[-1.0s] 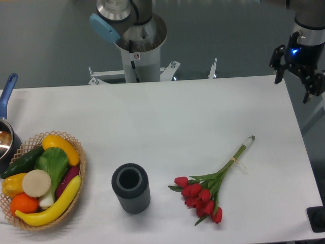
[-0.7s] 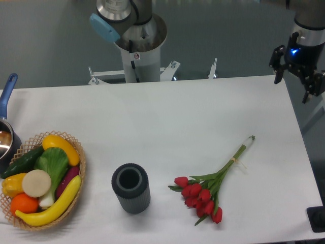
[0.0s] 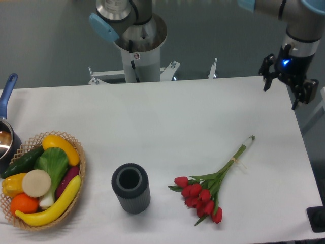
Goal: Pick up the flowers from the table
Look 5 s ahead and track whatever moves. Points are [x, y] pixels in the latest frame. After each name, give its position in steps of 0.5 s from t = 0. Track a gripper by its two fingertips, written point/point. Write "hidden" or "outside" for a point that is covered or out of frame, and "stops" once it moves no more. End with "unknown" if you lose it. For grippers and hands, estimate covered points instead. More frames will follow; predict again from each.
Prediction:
red tulip bouquet: [211, 183] [211, 183] [211, 183] [211, 183] [211, 183] [211, 183] [211, 183] [211, 183] [214, 181] [226, 176] [237, 170]
gripper: [296, 105]/[270, 88] [279, 128]/[251, 112] [267, 152]/[238, 138] [247, 168]/[222, 152] [239, 177]/[215, 160] [235, 181]/[212, 165] [229, 177]/[215, 167] [225, 175]/[219, 170] [224, 170]/[221, 168] [238, 167]/[234, 164] [247, 156]/[241, 154]

